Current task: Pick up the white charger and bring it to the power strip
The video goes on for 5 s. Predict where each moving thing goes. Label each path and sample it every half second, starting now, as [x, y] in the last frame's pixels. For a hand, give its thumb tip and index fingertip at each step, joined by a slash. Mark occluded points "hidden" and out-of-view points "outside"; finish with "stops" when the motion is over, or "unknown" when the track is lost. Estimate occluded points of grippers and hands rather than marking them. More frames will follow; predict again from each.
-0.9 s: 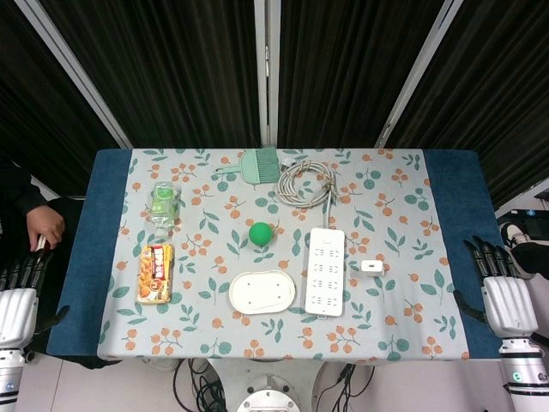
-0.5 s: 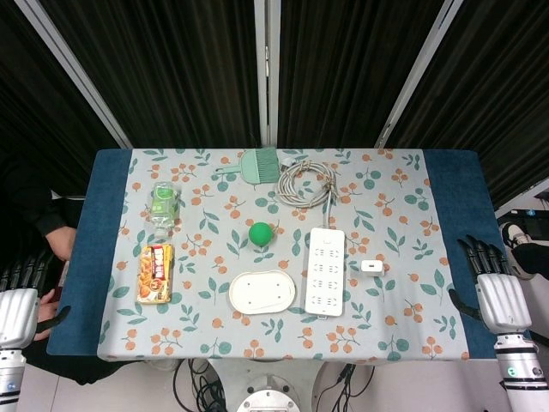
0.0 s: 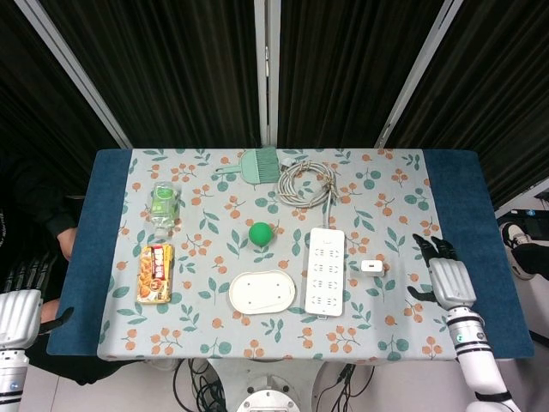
white charger: [371, 268] [371, 268] [371, 267] [371, 266] [354, 247] [338, 244] [332, 247] [332, 247] [330, 248] stops
right robot hand: [408, 287]/[413, 234] [383, 279]/[375, 248] [376, 276]/[370, 255] [371, 274]/[365, 258] [352, 255]/[348, 239] [335, 252]/[331, 237] [329, 254]/[326, 238] [329, 255]/[326, 239] [327, 256]/[324, 240] [328, 257]/[324, 240] [331, 261]/[325, 236]
person's left hand: [68, 259]/[73, 258] [70, 252]/[74, 257] [68, 259]/[73, 263] [67, 263]/[72, 266] outside outside outside [58, 268]/[67, 271] [65, 263]/[70, 269] outside outside
person's right hand: [60, 300]/[65, 306] [62, 289]/[67, 297] [64, 283]/[69, 290] [64, 282]/[70, 288] [66, 275]/[71, 283] [65, 279]/[71, 285] [67, 272]/[72, 280] [66, 277]/[71, 283] [65, 279]/[70, 285] [67, 270]/[72, 278] [67, 273]/[71, 280]

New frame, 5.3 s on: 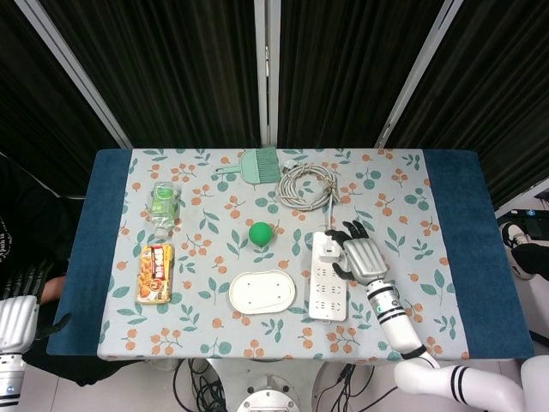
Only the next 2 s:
right robot hand: [334, 264]/[325, 233] [329, 255]/[324, 244] [314, 249]/[310, 247] stops

